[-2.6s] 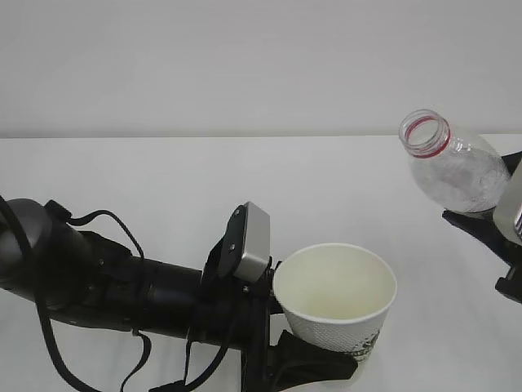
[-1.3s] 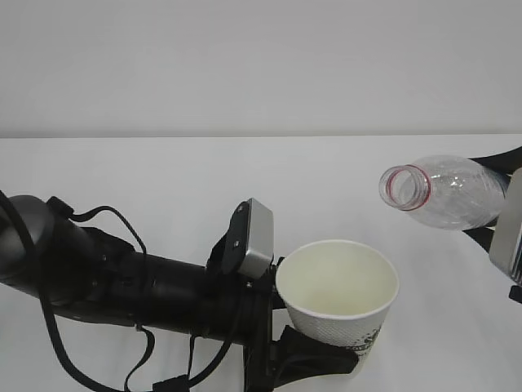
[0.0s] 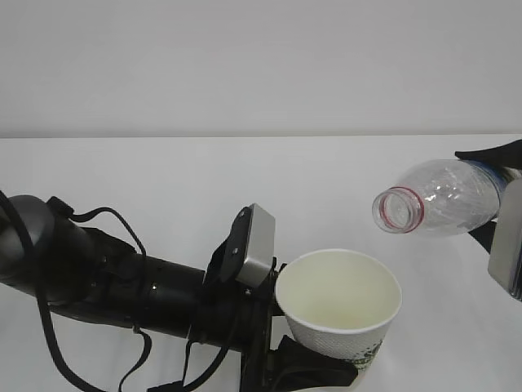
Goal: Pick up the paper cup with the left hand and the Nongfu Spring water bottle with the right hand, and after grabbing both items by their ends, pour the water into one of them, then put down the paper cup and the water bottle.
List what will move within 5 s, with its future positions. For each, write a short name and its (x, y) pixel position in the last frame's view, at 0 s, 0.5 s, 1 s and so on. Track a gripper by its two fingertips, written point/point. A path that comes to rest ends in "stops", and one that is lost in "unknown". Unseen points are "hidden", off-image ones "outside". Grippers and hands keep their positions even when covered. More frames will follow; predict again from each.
clear plastic water bottle: (450, 196) (449, 195) (449, 191) (449, 183) (449, 181) (451, 175) (452, 168) (453, 164) (453, 160) (454, 157) (454, 155)
robot's right gripper: (450, 207)/(459, 159) (449, 196)/(459, 148) (442, 196)/(451, 148) (446, 187)/(456, 139) (447, 185)/(456, 138) (450, 180)/(457, 133) (449, 173)/(458, 125) (448, 167)/(458, 120) (448, 163)/(459, 115) (451, 159)/(462, 111) (451, 157)/(462, 109)

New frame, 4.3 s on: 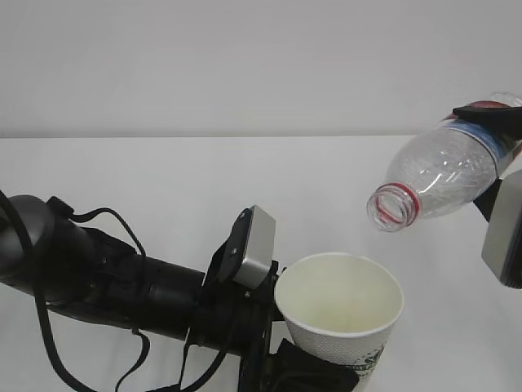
clear plastic water bottle: (454, 158) (454, 156) (454, 153) (454, 151) (454, 150) (454, 149) stops
robot's right gripper: (449, 162)/(460, 114) (451, 159)/(463, 111) (450, 156)/(462, 108) (450, 155)/(462, 107) (451, 153)/(464, 105) (451, 153)/(464, 105) (451, 153)/(463, 105) (452, 149)/(465, 101) stops

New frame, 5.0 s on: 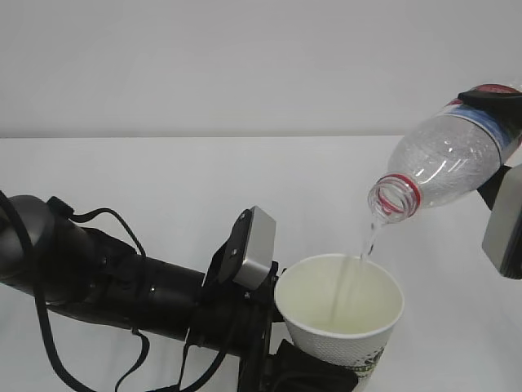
robot's right gripper: (453, 147)/(466, 99) (454, 146)/(466, 98) (454, 146)/(467, 98) (454, 146)/(467, 98) (454, 145)/(467, 97) (455, 145)/(467, 97) (455, 145)/(467, 97) (455, 145)/(467, 97) (456, 144)/(468, 96) (456, 143)/(468, 95) (455, 137)/(469, 89)

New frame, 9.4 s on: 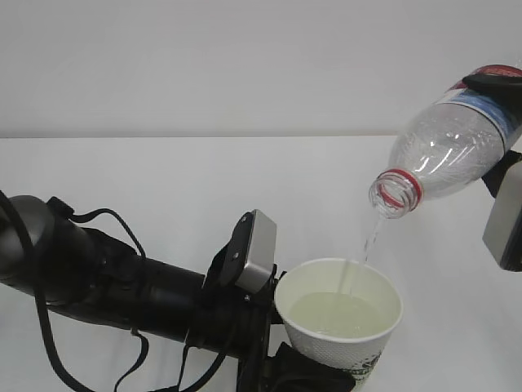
white paper cup: (338, 322) (338, 321) (338, 321) (338, 319) (338, 316) (338, 310) (338, 306) stops
clear plastic water bottle: (458, 131) (458, 129) (458, 127) (459, 125) (459, 123) (466, 114) (476, 98) (486, 82) (489, 84) (485, 94) (484, 112)
robot's left gripper: (343, 330)/(349, 381) (343, 330)/(349, 381) (343, 330)/(349, 381) (343, 327)/(349, 377) (343, 324)/(350, 374) (342, 319)/(351, 368) (342, 313)/(352, 361) stops
robot's right gripper: (457, 132)/(471, 84) (457, 131)/(471, 83) (456, 128)/(471, 79) (456, 128)/(472, 79) (454, 128)/(474, 78) (452, 127)/(478, 77) (454, 123)/(489, 77) (452, 120)/(491, 81) (451, 118)/(492, 86) (451, 111)/(491, 92) (452, 111)/(491, 98)

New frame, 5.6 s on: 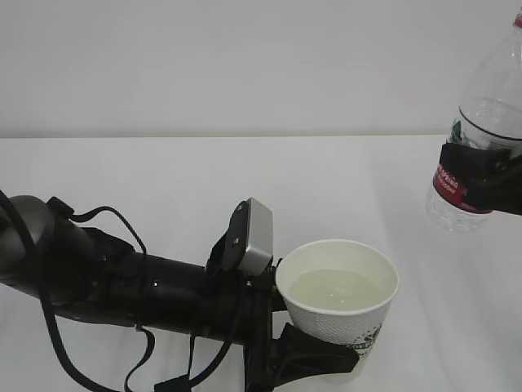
clear plastic water bottle: (480, 136) (476, 137) (480, 145) (474, 161) (467, 177) (464, 184) (464, 184) (464, 186) (462, 186) (458, 189) (457, 189)
robot's right gripper: (446, 158)/(483, 152) (437, 164)/(473, 159) (444, 170)/(480, 167) (441, 180)/(477, 178) (431, 199)/(465, 197) (430, 204)/(463, 202) (430, 204)/(463, 202) (431, 206)/(464, 205) (428, 207)/(465, 204) (421, 204)/(468, 200) (416, 205)/(464, 199)

